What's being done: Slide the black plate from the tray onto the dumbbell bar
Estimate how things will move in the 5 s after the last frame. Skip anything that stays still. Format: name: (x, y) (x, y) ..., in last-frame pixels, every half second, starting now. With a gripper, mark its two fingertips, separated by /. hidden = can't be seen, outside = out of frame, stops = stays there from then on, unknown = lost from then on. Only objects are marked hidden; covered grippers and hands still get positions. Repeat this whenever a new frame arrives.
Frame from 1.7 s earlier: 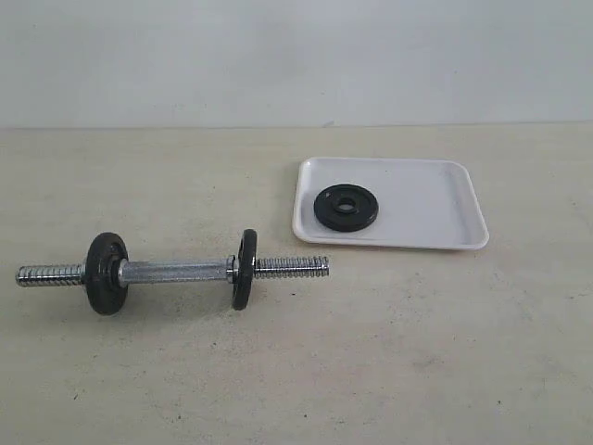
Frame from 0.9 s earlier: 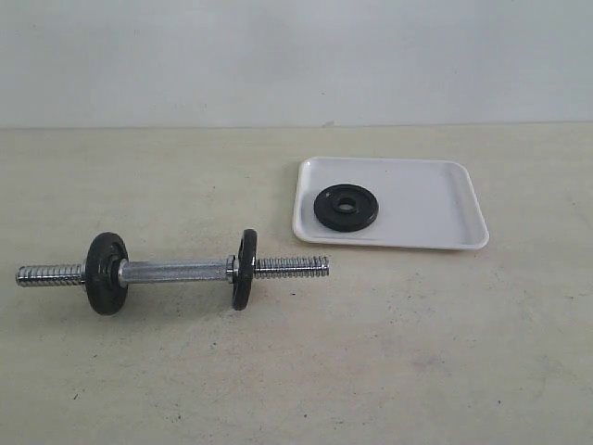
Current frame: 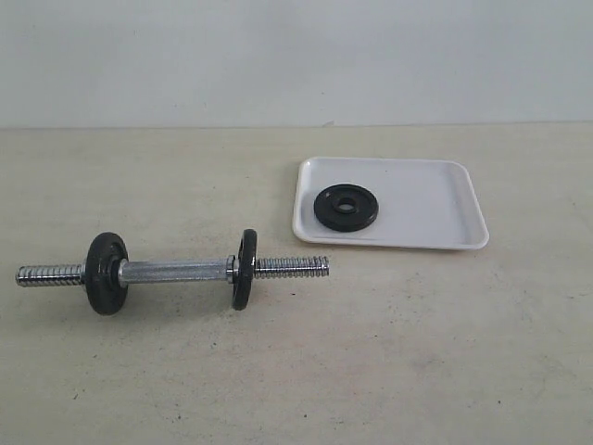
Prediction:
robot's left gripper: outside outside outside outside outside outside outside outside outside (41, 31)/(45, 32) (122, 143)/(150, 171)
robot's right gripper: outside outside outside outside outside outside outside outside outside outside (590, 238)/outside

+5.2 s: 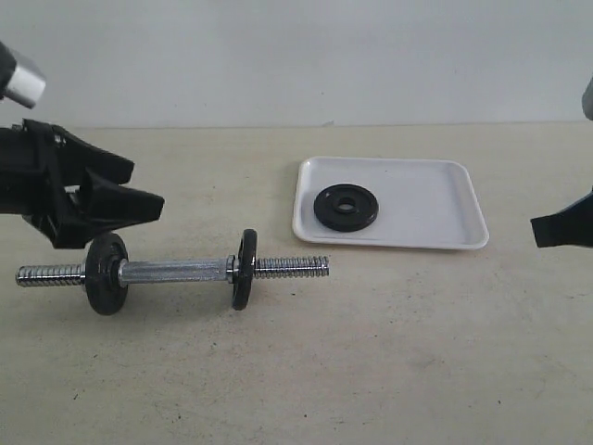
chrome dumbbell bar with plates: (173, 272) (173, 272) (173, 271) (177, 261) (181, 245) (169, 242) (169, 281) (176, 293) (185, 283) (190, 276) (195, 277)
robot's left gripper: (136, 176)/(162, 213) (158, 237)/(169, 290) (181, 230)/(193, 281) (189, 239)/(203, 285) (218, 240)/(229, 277) (200, 244)/(208, 260) (214, 265)/(223, 282) (224, 274)/(232, 291) (233, 259)/(242, 277) (233, 251)/(242, 270) (239, 250)/(248, 268)
robot's right gripper: (578, 224)/(581, 223) (564, 202)/(568, 201) (560, 201)/(564, 200) (556, 200)/(560, 200) (539, 205)/(543, 204) (537, 203)/(540, 203) (525, 203)/(529, 203) stops

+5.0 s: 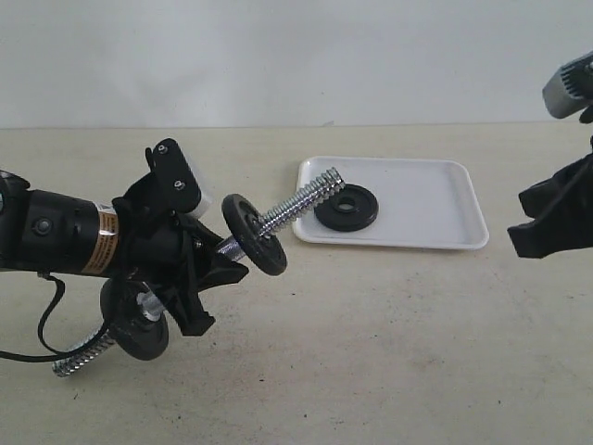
chrome dumbbell bar with plates: (195, 277) (194, 277) (194, 276) (160, 258) (151, 252) stops
black weight plate: (346, 207) (346, 207) (346, 207) (346, 207) (346, 207) (346, 207) (346, 207) (346, 207) (348, 208) (357, 222) (366, 232)
white rectangular tray: (389, 203) (389, 203) (389, 203) (389, 203) (389, 203) (389, 203) (389, 203) (389, 203) (389, 203) (391, 209) (397, 216)
robot's left gripper: (239, 250)/(248, 268) (239, 249)/(248, 267) (237, 248)/(246, 266) (191, 228)/(204, 241) (184, 218)/(198, 231) stops
robot's right gripper: (525, 204)/(528, 202) (521, 200)/(524, 199) (469, 194)/(471, 193) (435, 194)/(437, 194) (357, 155)/(428, 139) (309, 179)/(376, 168) (317, 214)/(379, 196) (316, 222)/(376, 204) (320, 227)/(371, 209) (328, 248)/(379, 229) (335, 262)/(391, 246)

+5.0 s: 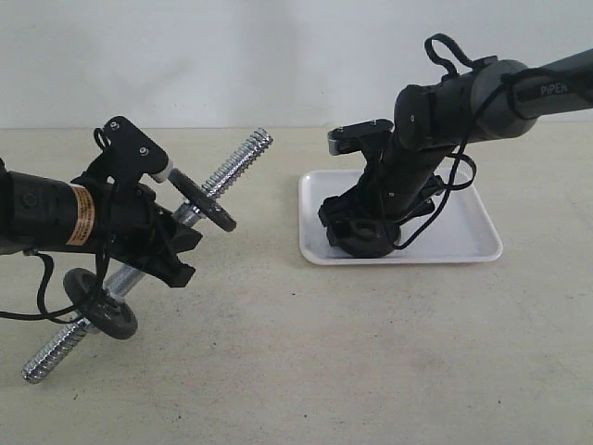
chrome dumbbell bar with plates: (151, 252) (151, 252) (151, 252) (151, 252) (151, 252) (152, 254) (157, 255) (164, 255) (171, 256) (173, 258) (176, 250)
black weight plate: (367, 233) (381, 265) (393, 294) (375, 270) (368, 248) (368, 183) (330, 173) (315, 168) (322, 158) (322, 161) (318, 148)
white rectangular tray: (397, 217) (401, 239) (405, 260) stops
robot's left gripper: (186, 220)/(200, 234) (186, 220)/(200, 234) (186, 220)/(200, 234) (186, 220)/(200, 234) (186, 221)/(200, 234) (188, 224)/(201, 239) (195, 227)/(204, 245) (208, 228)/(216, 248) (214, 230)/(221, 249) (216, 231)/(223, 251) (218, 223)/(225, 243)
robot's right gripper: (335, 264)/(391, 248) (344, 281)/(401, 263) (352, 312)/(414, 296) (332, 277)/(390, 261) (330, 255)/(388, 238) (329, 185)/(392, 168) (286, 172)/(349, 164) (262, 161)/(324, 159) (303, 144)/(360, 151) (288, 144)/(339, 168) (284, 119)/(327, 158)

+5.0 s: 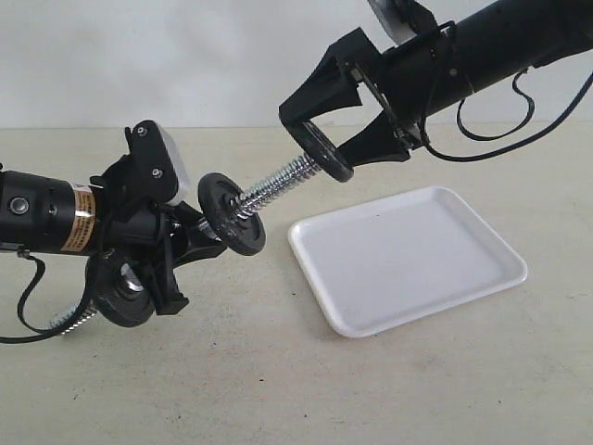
chrome dumbbell bar with plates: (176, 250) (175, 247) (172, 250) (168, 254) (168, 257) (170, 258) (173, 260) (175, 261) (174, 265) (153, 266) (132, 266)
black weight plate: (318, 148) (319, 148) (313, 161) (306, 175) (302, 183) (298, 189) (295, 193) (284, 202) (244, 230) (219, 219) (194, 207)
robot's left gripper: (217, 223)/(225, 243) (216, 217)/(224, 236) (205, 218)/(214, 237) (208, 227)/(216, 247) (211, 233)/(217, 254) (212, 236)/(218, 256) (217, 234)/(223, 254) (218, 233)/(224, 253) (222, 240)/(227, 262) (221, 237)/(226, 258) (210, 220)/(220, 237)
robot's right gripper: (284, 119)/(328, 159) (285, 119)/(328, 159) (272, 138)/(315, 175) (274, 147)/(315, 179) (275, 157)/(316, 185) (274, 164)/(315, 190) (260, 170)/(303, 194) (259, 169)/(303, 193) (246, 147)/(294, 183) (273, 138)/(303, 145) (317, 99)/(317, 99)

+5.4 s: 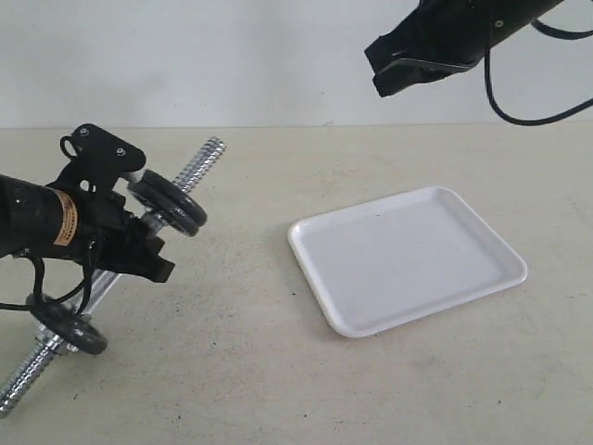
chrome dumbbell bar with plates: (115, 266) (98, 277) (115, 285) (149, 289) (203, 287) (229, 286) (234, 287) (234, 288) (252, 283) (266, 281) (278, 280)
black weight plate: (174, 197) (139, 208) (147, 221) (163, 227) (200, 226) (221, 226) (224, 227) (225, 227) (246, 227) (258, 225) (268, 223)
robot's left gripper: (143, 230)/(160, 240) (115, 249)/(135, 255) (142, 265)/(161, 267) (142, 274)/(161, 267) (226, 273)/(241, 262) (238, 274)/(252, 260) (240, 274)/(255, 261) (241, 275)/(255, 262) (243, 264)/(284, 227) stops
robot's right gripper: (381, 92)/(381, 92) (441, 71)/(441, 71) (529, 104)/(529, 104) (556, 172)/(556, 172) (551, 181)/(551, 181) (550, 181)/(550, 181) (550, 181)/(550, 181) (549, 178)/(549, 178) (548, 178)/(548, 178) (544, 177)/(544, 177) (542, 177)/(542, 177)

